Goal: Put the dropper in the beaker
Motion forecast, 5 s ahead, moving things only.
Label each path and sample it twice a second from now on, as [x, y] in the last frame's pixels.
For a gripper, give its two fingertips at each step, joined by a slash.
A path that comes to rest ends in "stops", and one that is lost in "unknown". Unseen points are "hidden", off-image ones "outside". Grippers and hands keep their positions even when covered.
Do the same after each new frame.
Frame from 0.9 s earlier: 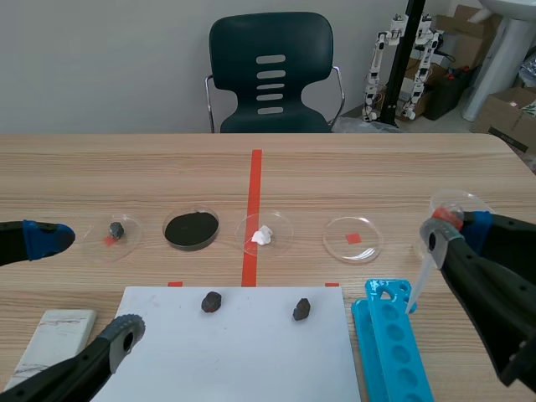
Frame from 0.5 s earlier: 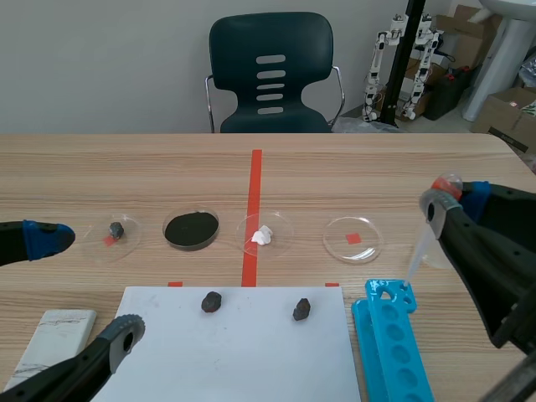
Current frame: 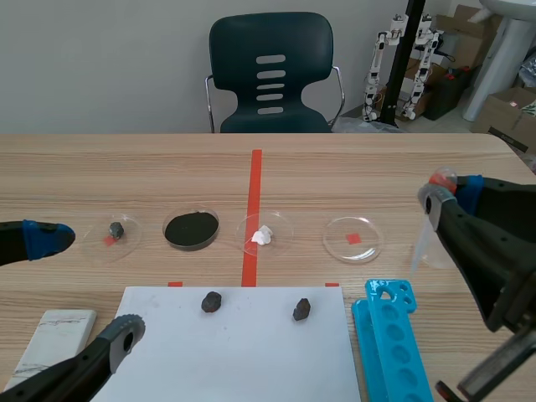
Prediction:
clear plastic dropper with red band: [430, 219] [458, 190] [486, 160] [504, 140] [486, 158] [470, 180] [460, 197] [453, 199] [450, 201] [451, 204] [455, 206]
robot's right gripper: [434, 190]/[436, 188] [438, 157]/[440, 156] [483, 113]/[485, 112] [526, 91]/[529, 90] [509, 110]/[511, 109] [482, 160]/[484, 159] [450, 170]/[452, 169] [421, 179]/[481, 168] [427, 189]/[506, 172] [434, 192]/[516, 173] [434, 192]/[516, 173]

